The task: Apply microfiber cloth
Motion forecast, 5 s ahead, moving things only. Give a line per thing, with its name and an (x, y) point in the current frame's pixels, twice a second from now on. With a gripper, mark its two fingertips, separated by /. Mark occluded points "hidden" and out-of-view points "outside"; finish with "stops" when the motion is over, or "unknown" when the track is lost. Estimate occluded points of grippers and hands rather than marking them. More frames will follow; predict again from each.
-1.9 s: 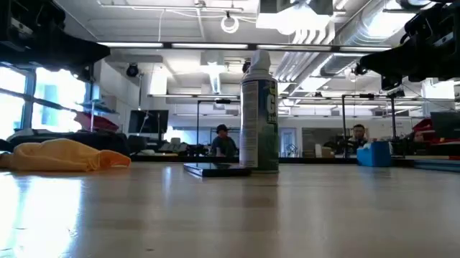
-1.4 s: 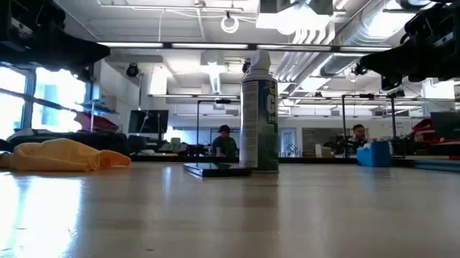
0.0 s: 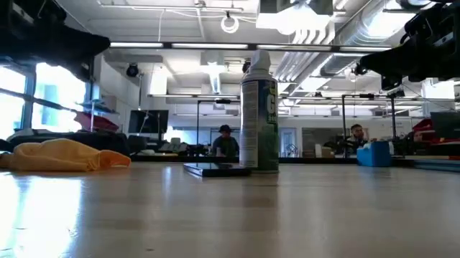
black smartphone: (217, 170) (217, 170) (216, 171) (213, 174) (210, 178) (183, 183) (139, 189) (139, 189) (138, 189) (131, 186) (115, 170)
left gripper: (110, 44)/(108, 39) (132, 63)/(130, 59) (153, 86)/(152, 82) (172, 122)/(174, 117) (191, 157)/(195, 152) (155, 170)/(160, 164) (81, 167)/(88, 161) (97, 175)/(130, 150) (97, 181)/(133, 140) (84, 186)/(125, 154) (108, 186)/(150, 151)
right gripper: (360, 63)/(362, 59) (353, 66)/(354, 62) (347, 70)/(349, 64) (345, 79)/(352, 67) (342, 87)/(355, 70) (303, 124)/(308, 97) (240, 179)/(228, 141) (232, 190)/(214, 156) (221, 190)/(206, 160) (193, 192)/(181, 161) (170, 188)/(167, 162)

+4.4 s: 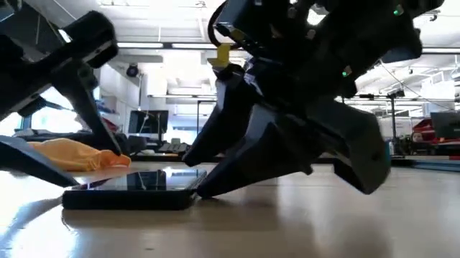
black smartphone: (134, 189) (118, 173) (114, 164) hidden hidden hidden hidden (259, 6) (258, 4) (253, 2) (250, 1)
left gripper: (80, 186)/(120, 155) (103, 186)/(145, 151) (112, 179)/(155, 145) outside outside outside outside outside outside outside outside
right gripper: (198, 193)/(184, 161) (175, 189)/(170, 162) (167, 187)/(168, 162) outside outside outside outside outside outside outside outside

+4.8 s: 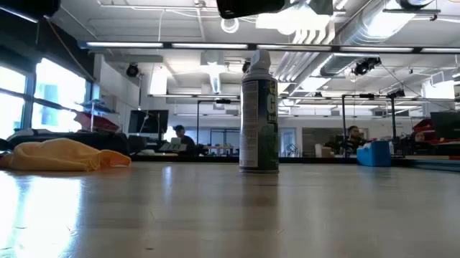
black smartphone: (251, 1) (249, 1) (239, 1) (241, 2) (244, 2) (244, 3) (199, 3) (172, 29) (179, 60) (183, 82) (187, 80)
air duster spray can: (259, 115) (259, 115) (259, 115) (259, 115) (259, 115) (259, 115) (259, 115) (259, 115) (259, 115) (253, 112) (243, 108)
left gripper: outside outside outside outside outside outside outside (189, 16)/(188, 9) (193, 34)/(192, 27) (196, 60)/(195, 54) (200, 59)/(199, 54)
right gripper: outside outside outside outside outside outside outside (272, 60)/(271, 57) (271, 80)/(269, 76) (263, 90)/(261, 85) (249, 101)/(248, 95)

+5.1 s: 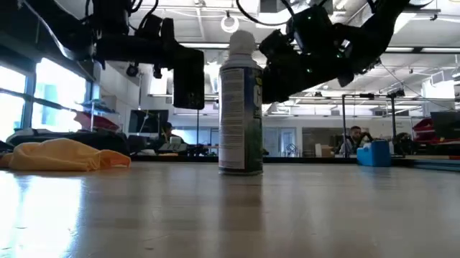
black smartphone: (188, 79) (188, 73) (187, 66) (185, 61) (183, 59) (182, 59) (182, 59) (190, 67) (200, 79) (201, 88) (195, 83)
left gripper: (201, 58)/(200, 52) (200, 51)/(199, 45) (199, 43)/(198, 37) (197, 37)/(196, 32) (195, 36)/(194, 30) (194, 36)/(193, 30) (194, 36)/(193, 30) (202, 43)/(201, 37) (212, 57)/(211, 51) (210, 67)/(209, 61) (200, 62)/(199, 55)
right gripper: (247, 103)/(245, 97) (241, 73)/(237, 67) (235, 44)/(230, 37) (234, 28)/(225, 23) (239, 33)/(226, 30) (243, 36)/(228, 34) stops

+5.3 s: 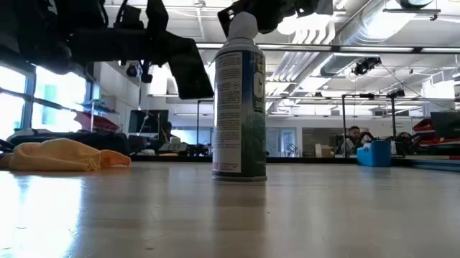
black smartphone: (188, 69) (195, 95) (187, 91) hidden hidden hidden hidden hidden hidden hidden hidden
left gripper: (193, 47)/(191, 41) (210, 71)/(210, 65) (212, 83)/(213, 78) (230, 102)/(230, 97) (238, 97)/(239, 92) (230, 99)/(231, 94) (228, 97)/(229, 92) (230, 94)/(230, 89) stops
right gripper: (247, 37)/(231, 35) (246, 27)/(233, 26) (247, 20)/(237, 17) (248, 33)/(239, 29) (248, 38)/(240, 34) (246, 22)/(237, 19) (244, 25)/(232, 23) (245, 35)/(228, 34) (249, 39)/(228, 38) stops

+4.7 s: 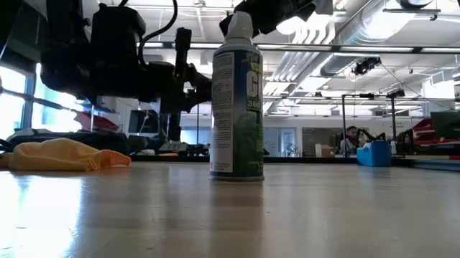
left gripper: (231, 92)/(231, 87) (231, 91)/(231, 87) (235, 84)/(235, 79) (234, 83)/(234, 78) stops
right gripper: (247, 39)/(228, 37) (247, 39)/(228, 37) (247, 40)/(228, 38) (246, 39)/(228, 37) (246, 39)/(227, 36) (246, 38)/(225, 34) (242, 37)/(223, 27) (247, 27)/(234, 17) (252, 8)/(243, 3) (254, 12)/(242, 4) outside

